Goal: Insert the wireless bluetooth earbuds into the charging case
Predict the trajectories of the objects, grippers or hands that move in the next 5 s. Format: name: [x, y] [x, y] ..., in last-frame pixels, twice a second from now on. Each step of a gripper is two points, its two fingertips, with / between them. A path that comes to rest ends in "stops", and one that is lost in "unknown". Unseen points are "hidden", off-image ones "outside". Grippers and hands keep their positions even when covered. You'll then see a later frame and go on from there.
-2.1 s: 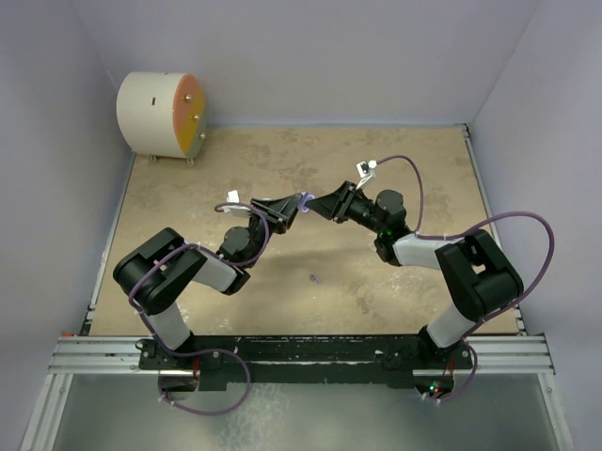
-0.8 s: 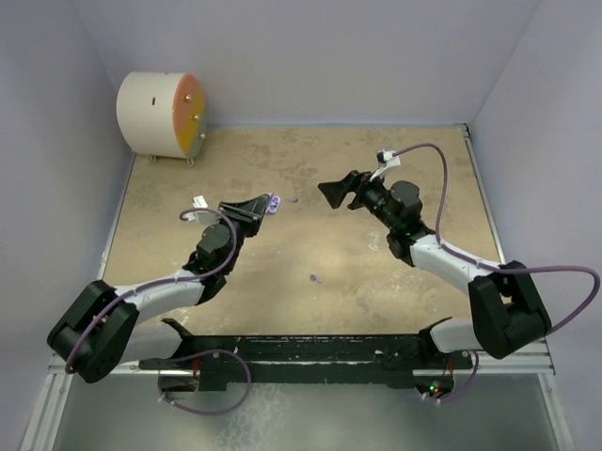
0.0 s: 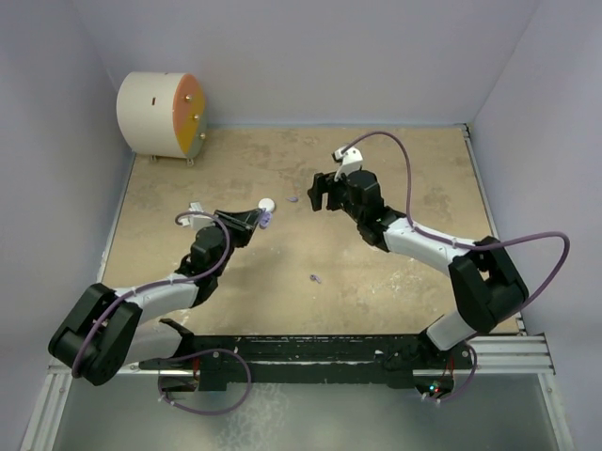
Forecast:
robot's right gripper: [308, 192]/[333, 185] [295, 251]/[317, 243] [300, 274]/[316, 267] [304, 276]/[318, 271] [306, 279]/[319, 273] [307, 281]/[319, 276] [307, 279]/[318, 275] [308, 278]/[317, 274] [309, 276]/[316, 274] [310, 276]/[315, 274] [311, 271]/[314, 270]

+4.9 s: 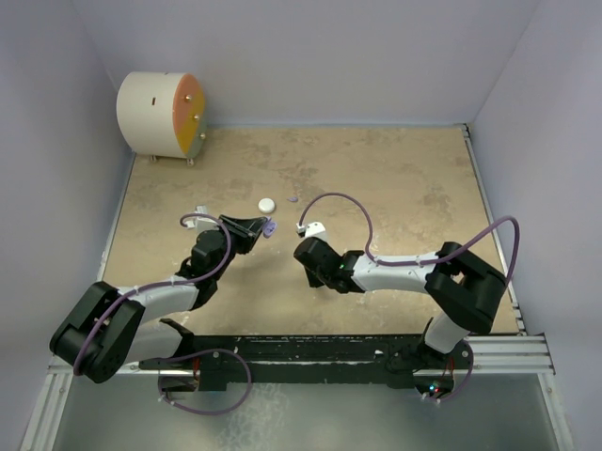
purple charging case: [269, 227] [272, 228] [277, 226] [279, 225] [278, 225] [277, 222] stops
purple earbud: hidden hidden hidden hidden [289, 227] [282, 222] [279, 218] stops
robot's left gripper: [263, 222]/[265, 218] [267, 223]/[268, 219] [272, 222]/[272, 218] [274, 218]/[274, 214] [273, 220]/[273, 216] [274, 218]/[274, 214] [275, 216]/[274, 212] stops
robot's right gripper: [311, 274]/[314, 273] [302, 215]/[305, 214] [300, 209]/[303, 208] [298, 240]/[301, 238] [289, 227]/[291, 225] [281, 222]/[284, 220] [279, 218]/[281, 215] stops

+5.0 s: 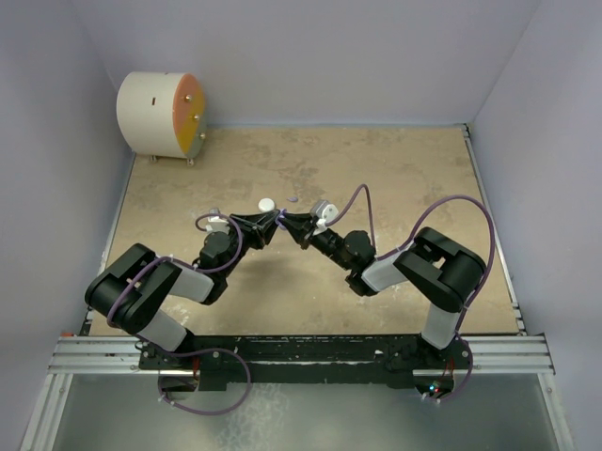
purple charging case: [281, 219] [282, 216] [282, 215] [283, 214] [283, 214] [283, 214] [284, 219] [266, 212] [259, 217] [257, 221] [255, 224]
purple earbud: [281, 217] [282, 214] [283, 214] [284, 215] [284, 215] [284, 215] [285, 220] [267, 213] [260, 218] [258, 222] [256, 225]
robot's left gripper: [280, 215]/[279, 211] [280, 212]/[279, 208] [280, 211]/[278, 207] [280, 211]/[278, 207] [280, 212]/[278, 208] [281, 211]/[279, 207] [280, 214]/[279, 209] [260, 209]/[260, 205] [248, 215]/[249, 211] stops
robot's right gripper: [279, 217]/[282, 214] [281, 213]/[283, 211] [283, 213]/[285, 210] [283, 214]/[285, 211] [283, 217]/[285, 214] [279, 222]/[287, 212] [294, 203]/[308, 189] [290, 151]/[315, 141] [277, 173]/[298, 167] [277, 183]/[298, 179] [269, 187]/[287, 182]

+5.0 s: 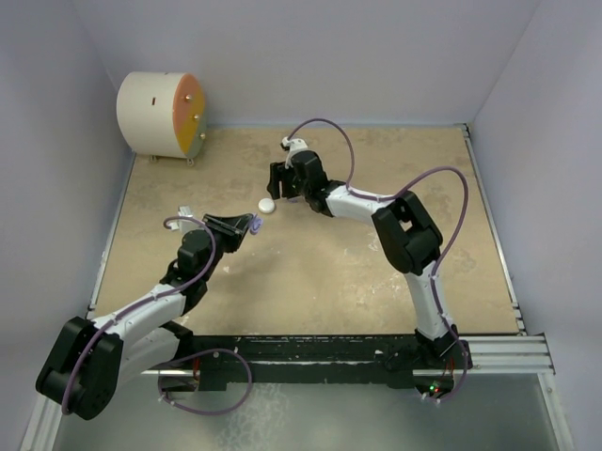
robot's right gripper: [269, 188]/[286, 183] [265, 193]/[284, 189] [266, 194]/[285, 190] [265, 196]/[284, 192] [266, 198]/[285, 194] [269, 201]/[287, 197] [272, 201]/[291, 196] [282, 188]/[301, 183] [290, 193]/[306, 189] [293, 198]/[306, 196] [295, 198]/[306, 196]

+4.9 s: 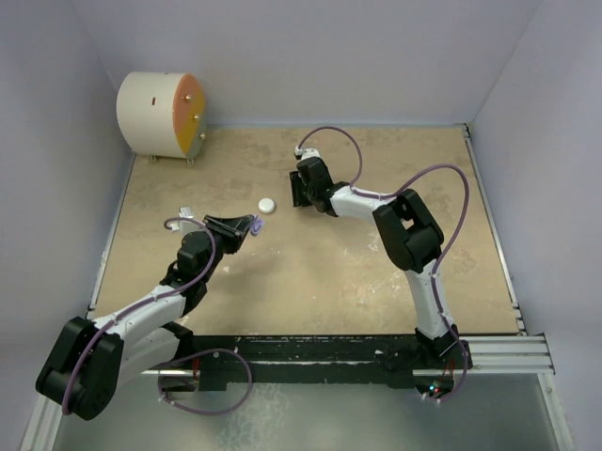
purple charging case: [256, 225] [256, 225] [256, 227] [256, 228] [256, 228] [258, 227] [269, 218] [282, 208] [284, 207] stops
purple earbud: [257, 226] [257, 226] [257, 228] [257, 229] [257, 229] [259, 228] [270, 220] [283, 210] [285, 209] stops
purple earbud: hidden hidden hidden hidden hidden hidden hidden [312, 177] [308, 192] [304, 207] [301, 211]
robot's left gripper: [250, 220]/[251, 216] [250, 221]/[251, 217] [250, 223]/[251, 219] [250, 223]/[251, 219] [249, 223]/[250, 219] [250, 223]/[251, 220] [265, 209]/[266, 205] [276, 203]/[277, 199] [280, 199]/[280, 195] [282, 199]/[282, 194] [282, 206]/[282, 202]
robot's right gripper: [295, 198]/[306, 196] [294, 198]/[304, 196] [294, 199]/[303, 197] [294, 201]/[302, 199] [295, 200]/[300, 199] [301, 203]/[304, 202] [310, 177]/[314, 175] [307, 177]/[311, 174] [301, 201]/[304, 198] [299, 213]/[302, 209] [299, 210]/[301, 207]

